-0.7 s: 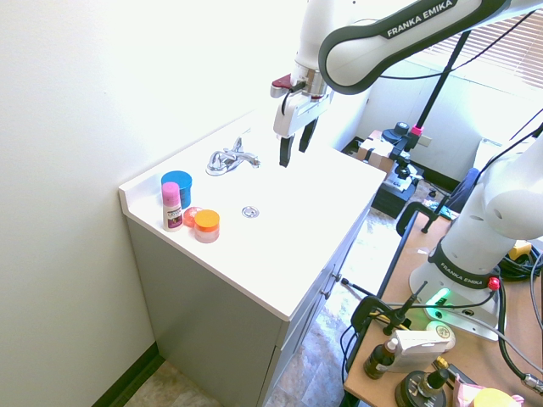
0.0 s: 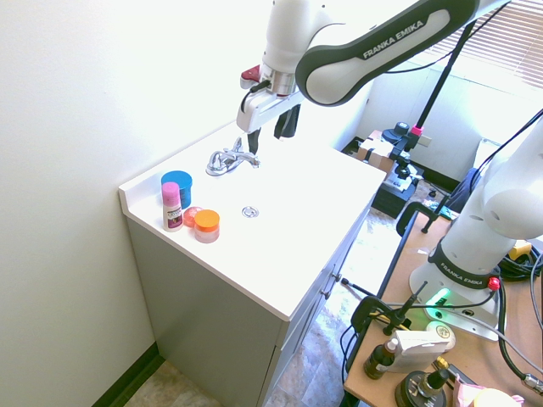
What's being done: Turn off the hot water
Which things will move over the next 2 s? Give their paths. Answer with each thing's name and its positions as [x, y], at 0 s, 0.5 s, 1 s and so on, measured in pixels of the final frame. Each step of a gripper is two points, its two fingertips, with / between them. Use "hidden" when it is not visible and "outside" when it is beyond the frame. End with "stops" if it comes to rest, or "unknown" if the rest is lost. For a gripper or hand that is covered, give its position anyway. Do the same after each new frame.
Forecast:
robot gripper: [254, 153]/[277, 138] [239, 150]/[262, 135] [228, 151]/[252, 135] [222, 155]/[246, 140] [217, 160]/[241, 145]

